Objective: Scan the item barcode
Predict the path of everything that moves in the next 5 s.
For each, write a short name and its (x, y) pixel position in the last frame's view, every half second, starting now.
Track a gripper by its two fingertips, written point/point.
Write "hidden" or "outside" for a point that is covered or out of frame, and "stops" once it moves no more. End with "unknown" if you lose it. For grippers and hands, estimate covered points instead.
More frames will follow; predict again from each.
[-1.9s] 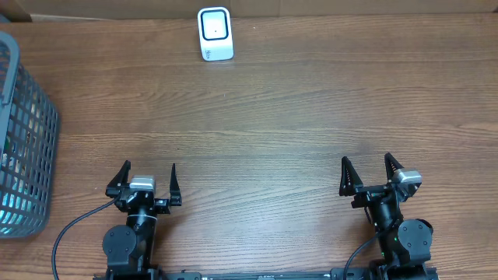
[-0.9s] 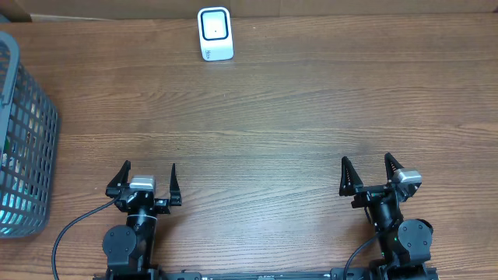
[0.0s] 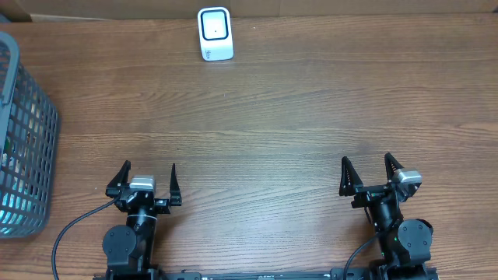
robot's left gripper: (129, 162)/(172, 165) (129, 162)/(172, 165) (129, 162)/(172, 165) (130, 163)/(172, 165) (125, 161)/(169, 161) (121, 133)/(166, 133) (125, 97)/(170, 96) (124, 93)/(167, 87) outside/(33, 51) outside outside

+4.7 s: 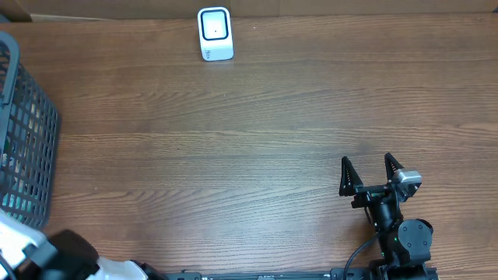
jar with green lid: hidden hidden hidden hidden hidden hidden hidden hidden (75, 68) (153, 99) (201, 118)
robot's left gripper: outside outside outside outside/(3, 127) outside/(7, 129) outside/(7, 134) outside/(4, 134) outside (53, 66)/(79, 48) (154, 94)/(179, 88) (193, 104)/(217, 103)

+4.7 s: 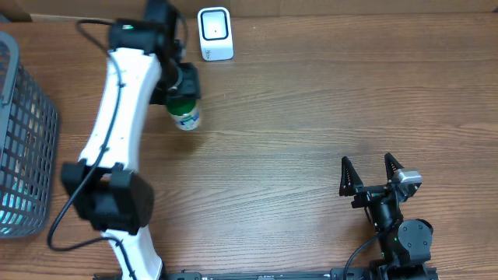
jar with green lid: (184, 111) (212, 122) (225, 119) (236, 120) (247, 128) (262, 134) (269, 135) stops
robot's left gripper: (174, 100)/(198, 97) (203, 110)/(225, 110) (216, 104)/(238, 103) (227, 108)/(249, 108) (238, 119)/(259, 121) (255, 121)/(277, 124) (261, 122)/(286, 127) (250, 117)/(286, 121) (154, 58)/(202, 49) outside outside

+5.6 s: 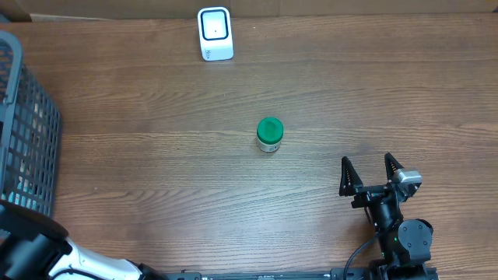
robot's left gripper: outside/(8, 129) outside/(24, 142) outside outside outside outside (84, 73)/(85, 73) (224, 130)/(225, 130) (219, 134)/(241, 151) (199, 81)/(239, 93) outside/(25, 81)

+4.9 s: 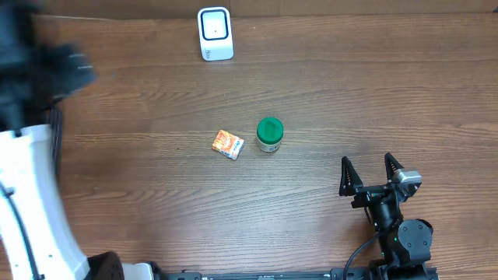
small teal tissue pack: hidden hidden hidden hidden hidden hidden hidden (142, 101) (195, 134) (197, 135) (198, 135)
robot's left gripper: (17, 103)/(63, 70) outside outside outside outside/(3, 195) outside outside (140, 98)/(141, 98) (199, 132)/(200, 132) (193, 139)/(216, 139) (137, 80)/(182, 73)

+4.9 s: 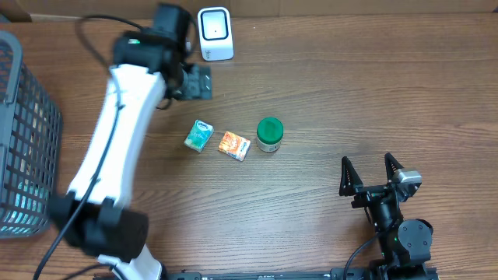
light teal wipes pouch: hidden hidden hidden hidden hidden hidden hidden hidden hidden (99, 123) (147, 139)
robot's left gripper: (158, 90)/(200, 87) outside/(16, 99) outside outside outside/(20, 178) (12, 211)/(29, 186) (26, 199)/(26, 199) outside outside (129, 88)/(129, 88) (162, 132)/(162, 131)

